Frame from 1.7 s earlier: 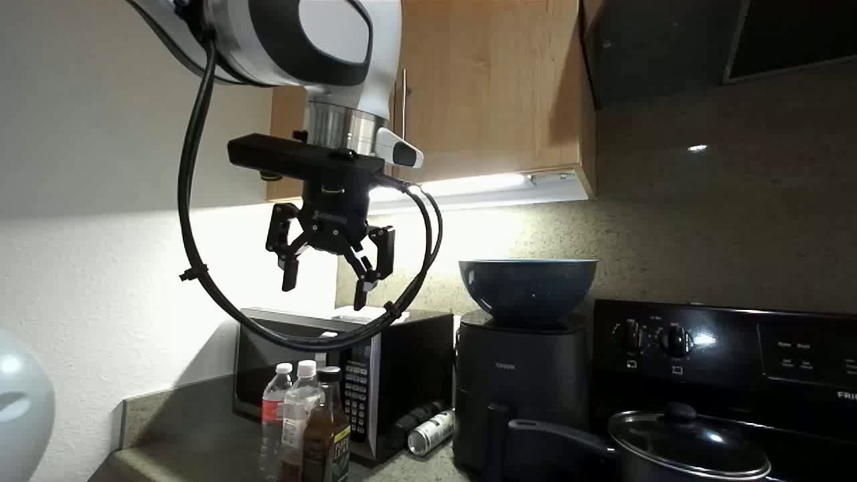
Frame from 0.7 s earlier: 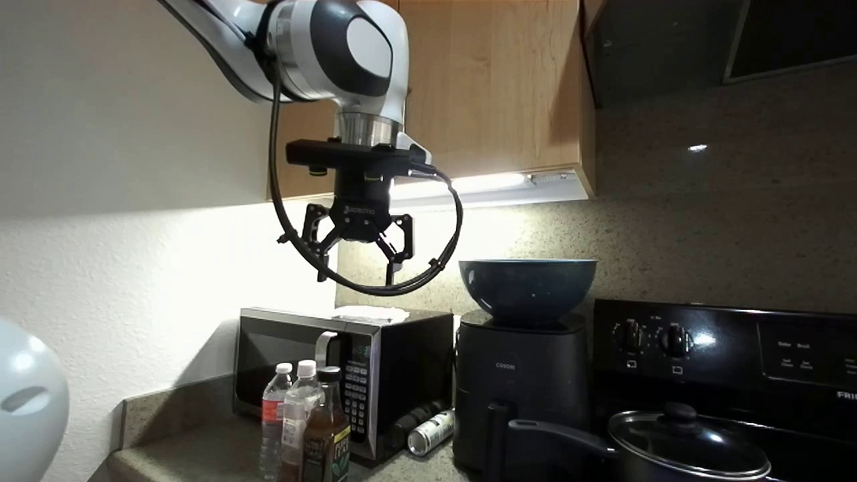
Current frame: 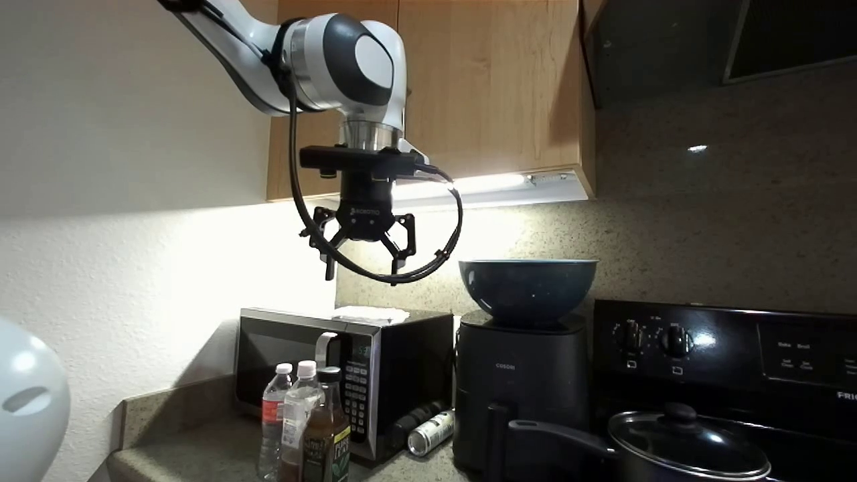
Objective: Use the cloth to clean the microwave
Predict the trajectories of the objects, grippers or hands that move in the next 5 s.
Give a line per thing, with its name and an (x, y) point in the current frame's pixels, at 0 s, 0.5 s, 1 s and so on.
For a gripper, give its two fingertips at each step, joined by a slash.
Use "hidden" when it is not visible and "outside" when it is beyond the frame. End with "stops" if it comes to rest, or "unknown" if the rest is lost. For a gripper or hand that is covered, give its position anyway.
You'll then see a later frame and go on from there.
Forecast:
gripper: (392, 286)/(334, 282) (390, 275)/(344, 268) (398, 276)/(356, 273) (377, 280)/(338, 273) (379, 288)/(342, 281) (379, 289)/(344, 282) (380, 302)/(352, 296) (379, 314)/(354, 308) (376, 318)/(356, 311) (366, 317)/(361, 315) (366, 317)/(361, 315)

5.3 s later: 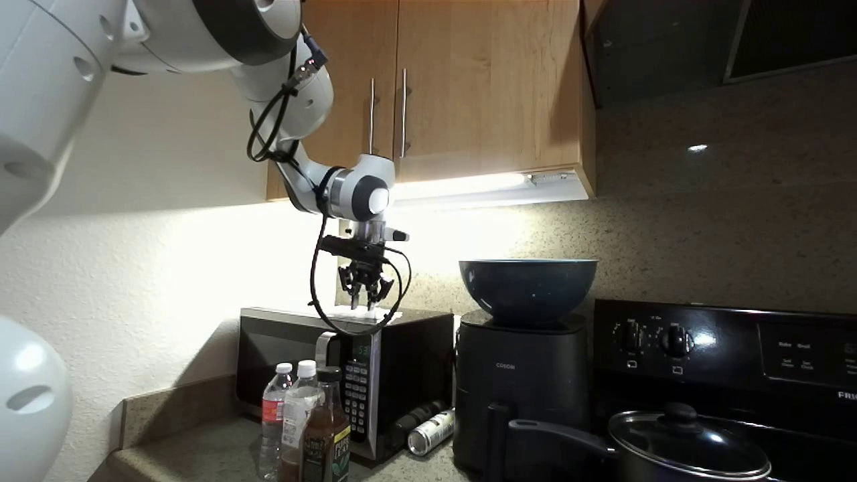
white cloth: (364, 315) (364, 315) (365, 315) (370, 316) (389, 316) (402, 313) (394, 311) (388, 312) (382, 314) (372, 314) (356, 312)
gripper: (368, 316)/(355, 311) (370, 318)/(341, 309) (364, 324)/(340, 316) (368, 323)/(352, 320) (386, 320)/(385, 320) (401, 316)/(399, 316) (385, 314)/(383, 314) (344, 315)/(342, 314) (370, 320)/(368, 319) (361, 318)/(360, 318) (333, 315)/(331, 315)

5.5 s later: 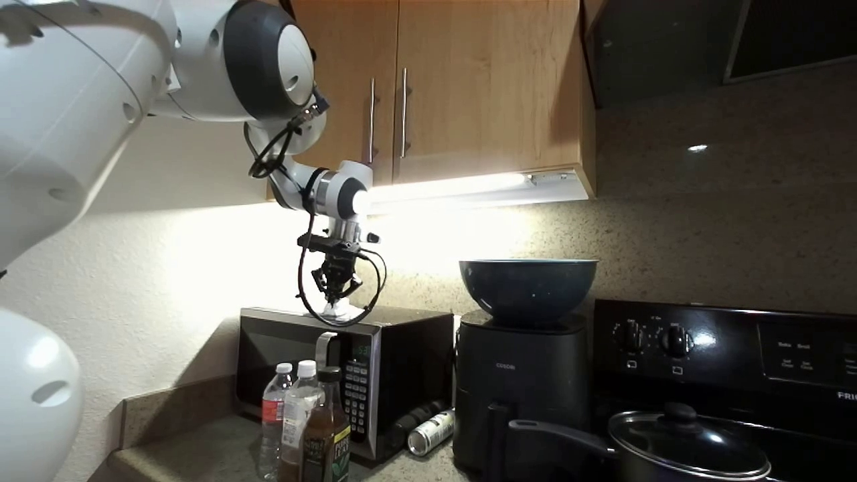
white cloth: (339, 311) (308, 308) (287, 305) (298, 307) (328, 308) (357, 308) (362, 308) (344, 306) (309, 304) (283, 304) (294, 304)
gripper: (331, 313)/(329, 313) (303, 309)/(301, 309) (284, 307)/(282, 307) (296, 307)/(294, 307) (325, 307)/(323, 307) (356, 307)/(354, 308) (365, 308)/(363, 309) (348, 308)/(346, 308) (307, 306)/(305, 306) (277, 307)/(275, 306) (289, 307)/(287, 306)

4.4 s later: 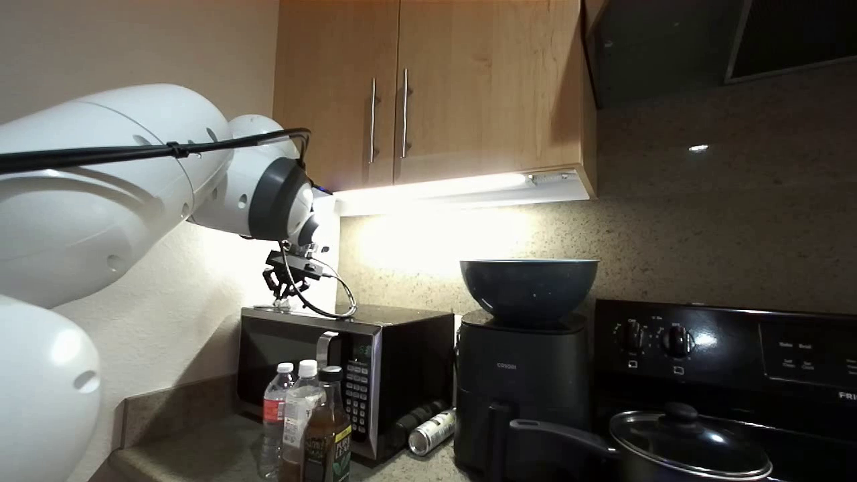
white cloth: (281, 304) (290, 304) (315, 305) (343, 306) (345, 306) (309, 305) (280, 304) (272, 304) stops
gripper: (278, 307)/(276, 306) (285, 307)/(283, 307) (316, 305)/(314, 305) (354, 305)/(352, 306) (351, 305)/(349, 305) (310, 302)/(308, 301) (274, 299)/(267, 296) (274, 303)/(260, 293) (275, 307)/(253, 291) (274, 307)/(252, 291) (265, 312)/(244, 296)

